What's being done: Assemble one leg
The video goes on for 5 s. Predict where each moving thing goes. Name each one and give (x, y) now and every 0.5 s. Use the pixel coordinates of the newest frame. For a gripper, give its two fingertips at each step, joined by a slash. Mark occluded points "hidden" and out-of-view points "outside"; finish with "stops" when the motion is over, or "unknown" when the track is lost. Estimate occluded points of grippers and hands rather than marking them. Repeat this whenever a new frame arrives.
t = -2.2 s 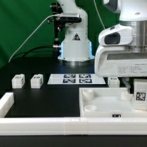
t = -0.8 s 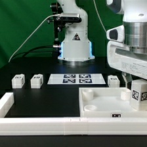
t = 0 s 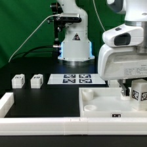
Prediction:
gripper: (128, 95)/outside (129, 97)/outside (133, 96)/(146, 92) (135, 95)/(144, 93) (133, 94)/(146, 94) (134, 92)/(146, 95) (137, 92)/(145, 96) (130, 91)/outside (127, 94)/outside (127, 95)/outside (134, 94)/outside

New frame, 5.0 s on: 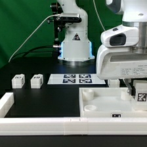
white square tabletop: (114, 104) (114, 104) (114, 104) (113, 100) (113, 101) (113, 103) (113, 105) (113, 105) (113, 105) (113, 104) (112, 103)
gripper: (134, 94)/outside (134, 94)/outside (135, 93)/(146, 96) (140, 91)/(146, 96) (141, 90)/(144, 97) (139, 89)/outside (132, 90)/outside (128, 93)/outside (127, 95)/outside (134, 95)/(146, 95) (133, 94)/(146, 95)

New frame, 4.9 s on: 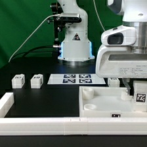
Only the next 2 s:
white table leg with markers: (140, 96) (132, 96) (133, 96) (134, 96) (134, 96)
white square tabletop: (113, 104) (106, 101) (108, 102) (110, 104) (110, 104)
gripper: (133, 95)/(146, 95) (126, 94)/(139, 96) (120, 93)/(146, 97) (121, 93)/outside (121, 93)/outside

